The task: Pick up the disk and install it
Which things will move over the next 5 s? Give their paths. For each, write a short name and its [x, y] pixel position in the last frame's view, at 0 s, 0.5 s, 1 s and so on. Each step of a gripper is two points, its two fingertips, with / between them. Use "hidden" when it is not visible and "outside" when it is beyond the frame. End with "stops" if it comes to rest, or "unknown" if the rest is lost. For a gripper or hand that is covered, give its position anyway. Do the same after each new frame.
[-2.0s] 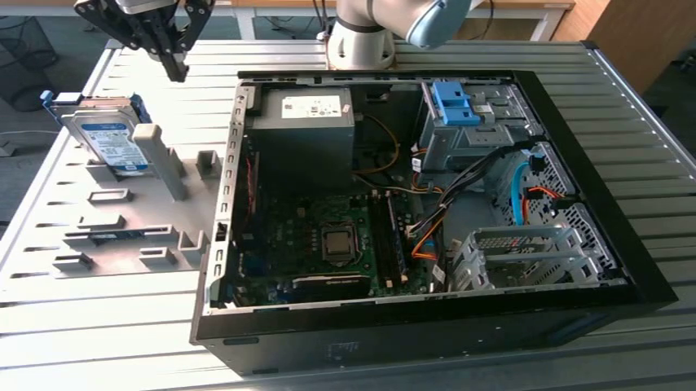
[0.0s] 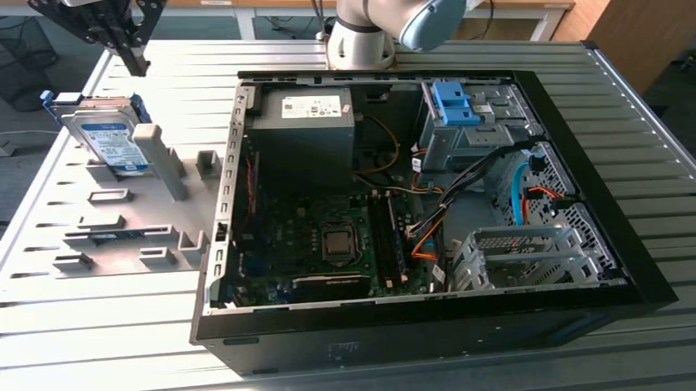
gripper: [149, 78]/[149, 78] [141, 78]/[141, 78] [136, 75]/[136, 75] [135, 75]/[135, 75] [133, 74]/[132, 74] [118, 73]/[118, 73] [99, 76]/[98, 76] [89, 77]/[89, 77] [80, 78]/[80, 78] [62, 79]/[62, 79] [56, 79]/[55, 79]

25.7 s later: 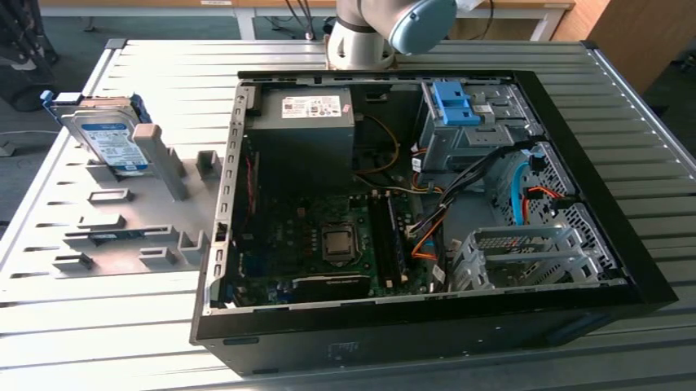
gripper: [52, 89]/[52, 89] [58, 85]/[55, 91] [62, 80]/[53, 96] [68, 83]/[56, 103] [71, 88]/[60, 108] [71, 88]/[60, 108] [75, 89]/[61, 112] [78, 93]/[65, 116] [79, 96]/[66, 119] [83, 100]/[70, 123] [83, 102]/[71, 125]

